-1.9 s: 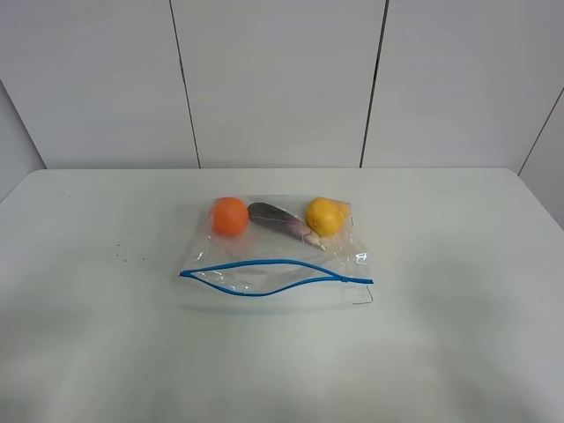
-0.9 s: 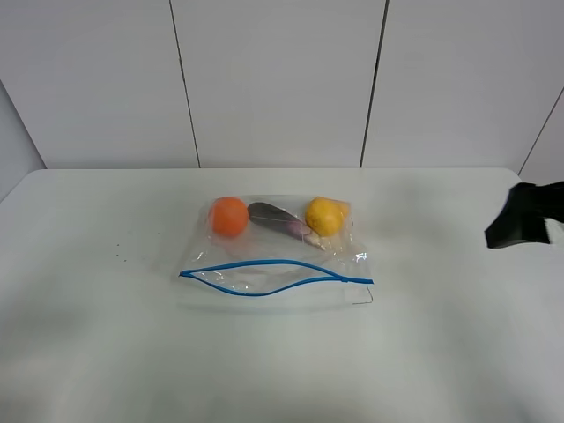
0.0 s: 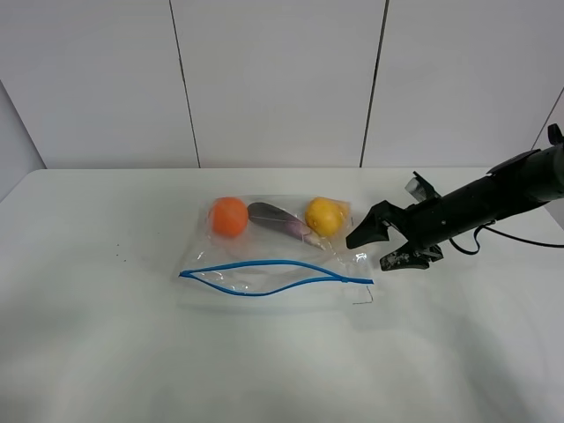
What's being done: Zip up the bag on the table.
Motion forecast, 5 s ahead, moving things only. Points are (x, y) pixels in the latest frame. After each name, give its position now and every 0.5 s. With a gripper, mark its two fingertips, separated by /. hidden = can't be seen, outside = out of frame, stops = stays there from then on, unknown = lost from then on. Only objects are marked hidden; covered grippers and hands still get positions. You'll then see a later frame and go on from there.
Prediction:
clear zip bag with blue zipper: (277, 246) (277, 246) (276, 242) (271, 237) (267, 233) (266, 230) (266, 229) (264, 223) (263, 219) stops
orange: (229, 217) (229, 217) (229, 214) (230, 211) (231, 208) (232, 206) stops
left gripper: outside outside outside outside outside outside outside outside outside (267, 238)/(230, 267) (308, 237)/(273, 269)
right gripper: (347, 245)/(382, 267) (340, 258)/(369, 277) (346, 263)/(357, 270) (342, 257)/(349, 264) (338, 250)/(341, 258) (337, 248)/(339, 256) (337, 247)/(339, 255) (336, 238)/(338, 246) (335, 232)/(337, 241) stops

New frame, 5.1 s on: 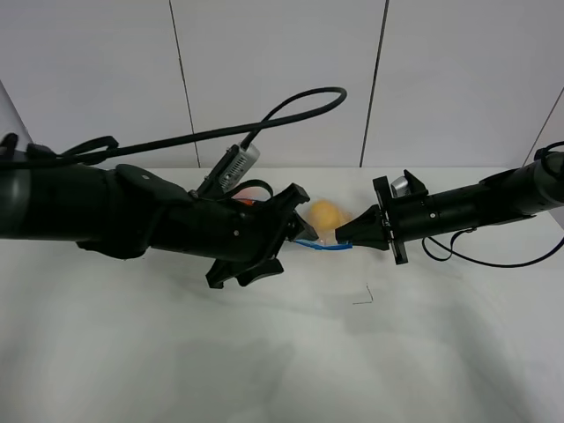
left gripper: (317, 237)/(283, 270) (332, 233)/(307, 267) (330, 250)/(312, 278) (334, 244)/(321, 266) (333, 245)/(326, 258) (329, 246)/(325, 255) (325, 241)/(322, 248) (311, 231)/(308, 237) (259, 206)/(257, 212) (217, 194)/(215, 200) (181, 190)/(179, 196)

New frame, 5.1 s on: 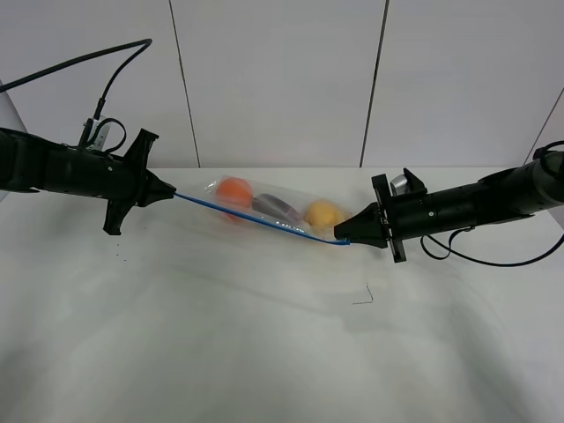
left gripper: (175, 189)/(174, 196) (174, 190)/(171, 197) (164, 179)/(149, 209) (137, 198)/(106, 215) (101, 233)/(63, 236) (87, 253)/(44, 255) outside outside outside outside outside

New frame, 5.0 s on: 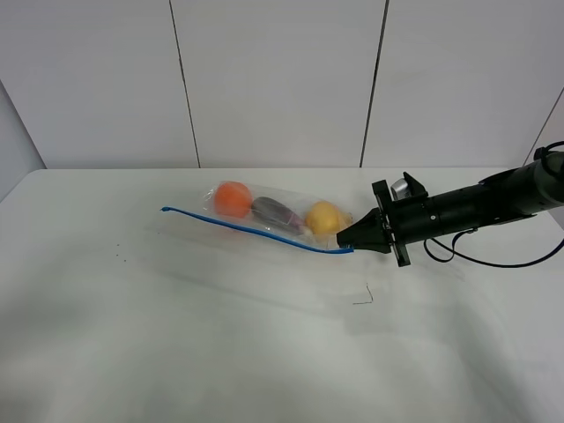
clear zip bag with blue zipper: (262, 215) (263, 226) (265, 238) (266, 247) stops
right gripper: (337, 234)/(338, 243) (368, 221)/(389, 227) (400, 208)/(439, 211) (434, 205)/(491, 204) (480, 251)/(543, 250) (525, 327)/(562, 330) outside outside outside outside outside

